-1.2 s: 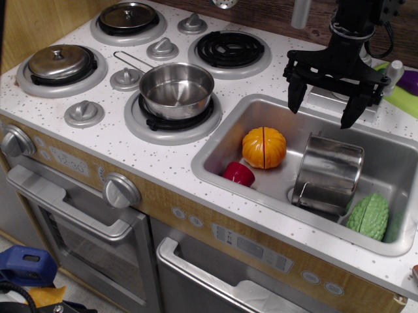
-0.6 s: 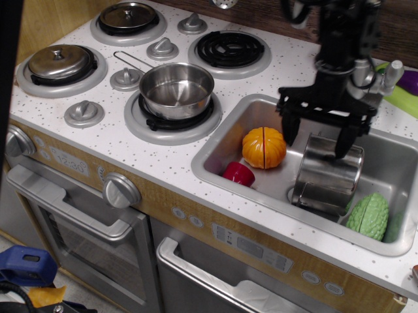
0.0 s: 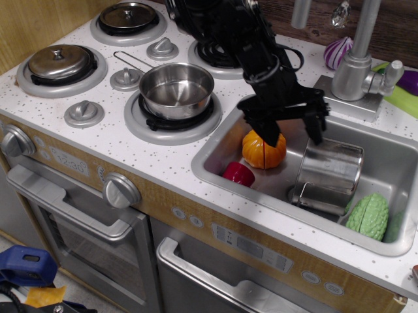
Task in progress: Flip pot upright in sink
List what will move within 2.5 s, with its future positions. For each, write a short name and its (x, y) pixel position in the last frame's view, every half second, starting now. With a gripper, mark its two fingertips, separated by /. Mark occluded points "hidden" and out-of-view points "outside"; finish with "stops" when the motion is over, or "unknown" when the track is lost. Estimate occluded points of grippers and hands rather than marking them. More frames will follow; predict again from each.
tall steel pot: (329, 175) (329, 175) (330, 176) (319, 173) (313, 166) (324, 166)
black robot gripper: (273, 145)/(318, 143) (291, 147)/(338, 140) (307, 158)/(359, 153) (326, 156)/(355, 160) (340, 154)/(355, 164) (344, 156)/(369, 162)

